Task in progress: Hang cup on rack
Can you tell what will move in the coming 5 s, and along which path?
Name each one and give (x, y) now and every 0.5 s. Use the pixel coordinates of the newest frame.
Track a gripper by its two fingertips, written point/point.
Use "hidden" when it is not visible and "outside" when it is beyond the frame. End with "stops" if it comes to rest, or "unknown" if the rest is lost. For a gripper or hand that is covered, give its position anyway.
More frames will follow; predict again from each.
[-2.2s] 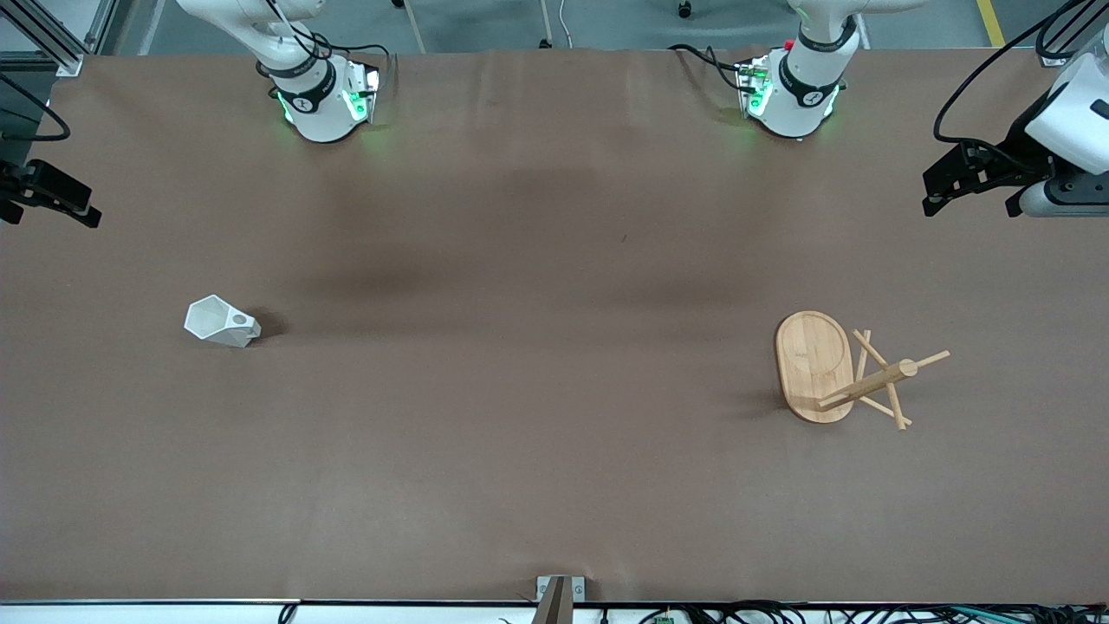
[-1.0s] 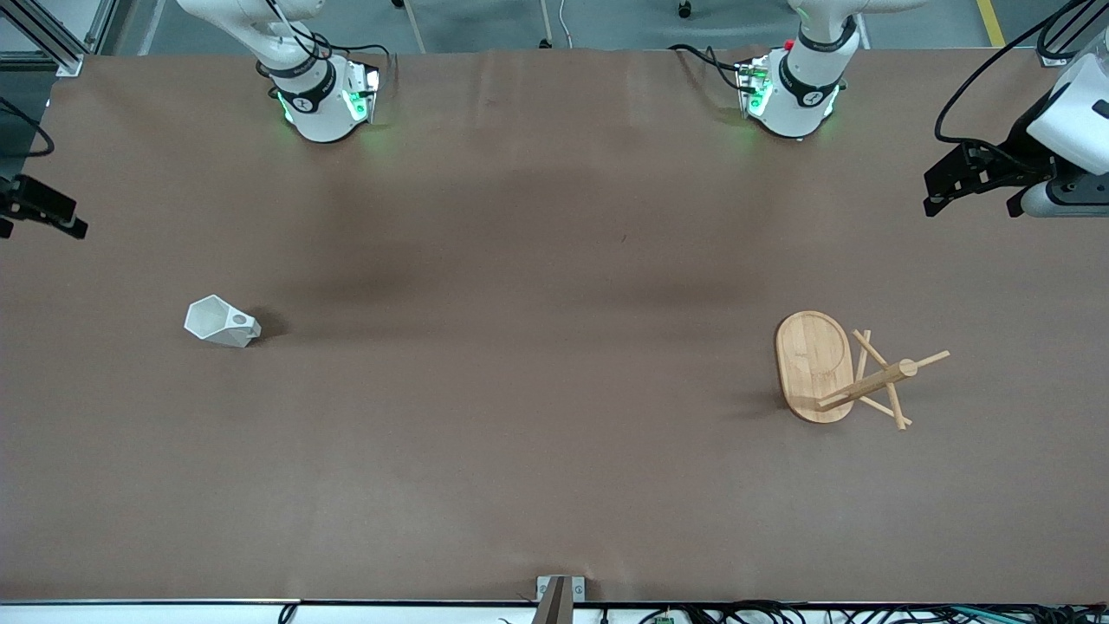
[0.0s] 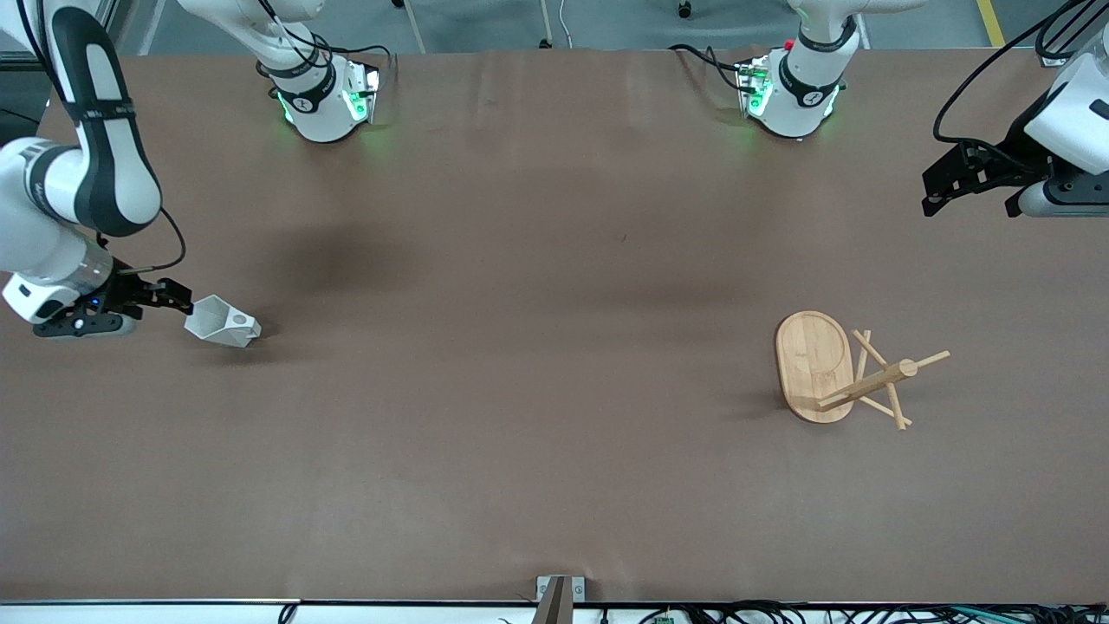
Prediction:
white faceted cup: (222, 321) (222, 321) (222, 320) (236, 312) (306, 300) (388, 277) (446, 241) (481, 204) (502, 192) (521, 185) (535, 176)
robot's left gripper: (929, 210)/(1007, 210) (929, 210)/(1006, 210) (929, 210)/(1006, 210) (929, 210)/(1007, 210) (920, 208)/(997, 211) (834, 189)/(900, 218) (689, 142)/(744, 192) (584, 121)/(627, 176) (550, 112)/(588, 164) (529, 114)/(567, 164) (539, 127)/(571, 179)
robot's right gripper: (148, 312)/(195, 308) (179, 318)/(215, 314) (202, 323)/(210, 322) (209, 316)/(210, 316) (294, 310)/(295, 309) (374, 291)/(375, 290) (439, 259)/(439, 257) (476, 222)/(476, 221) (510, 200)/(509, 199) (526, 201)/(526, 200) (534, 193)/(534, 191)

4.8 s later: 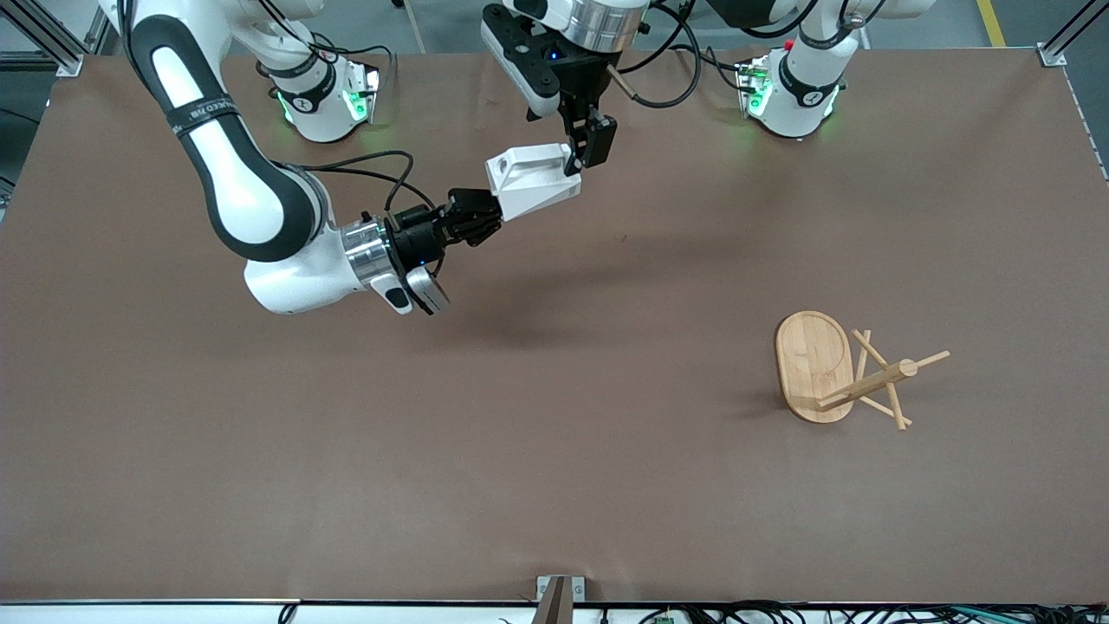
white faceted cup: (532, 180) (539, 170) (541, 167) (542, 166) (549, 176) (571, 199) (640, 236) (713, 275) (787, 313) (801, 320) (806, 321)
robot's left gripper: (534, 121)/(569, 172) (541, 134)/(571, 186) (545, 138)/(572, 188) (555, 144)/(578, 185) (561, 150)/(584, 190) (588, 174)/(611, 215) (640, 235)/(669, 275) (728, 276)/(771, 309) (782, 279)/(829, 304) (775, 271)/(818, 289) (785, 282)/(826, 296)
robot's right gripper: (529, 198)/(529, 197) (539, 187)/(539, 185) (541, 184)/(541, 183) (543, 185)/(543, 184) (543, 188)/(541, 182) (497, 241)/(486, 214) (388, 298)/(389, 272) (245, 310)/(262, 286) (106, 298)/(149, 278) (18, 258)/(89, 253) outside/(58, 191)

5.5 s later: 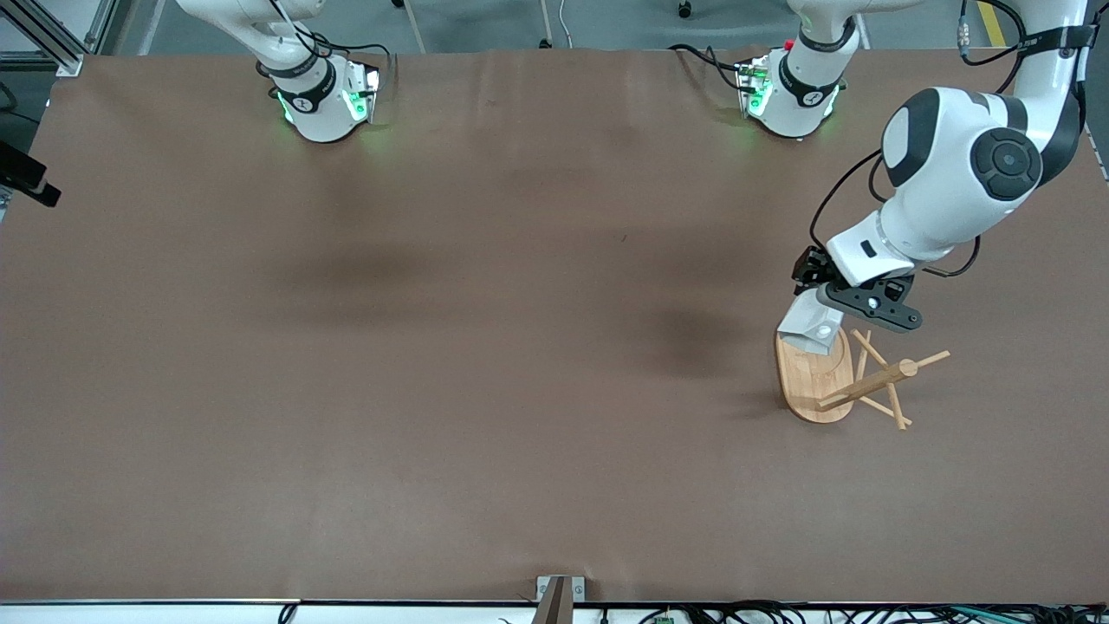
white faceted cup: (811, 322) (821, 326) (831, 330) (840, 333) (846, 339) (846, 347) (847, 357) (849, 367) stops
robot's left gripper: (802, 288)/(841, 304) (808, 293)/(848, 309) (817, 296)/(856, 312) (831, 298)/(871, 315) (838, 302)/(877, 319) (836, 308)/(876, 325) (836, 306)/(888, 327) (858, 287)/(917, 301) (895, 243)/(966, 254) (915, 218)/(992, 227) (914, 211)/(991, 218)
robot's right gripper: outside/(63, 205) (7, 208)/(78, 214) (7, 209)/(79, 214) (11, 211)/(82, 216) (10, 212)/(81, 217) (11, 215)/(82, 219) (8, 222)/(80, 226) stops

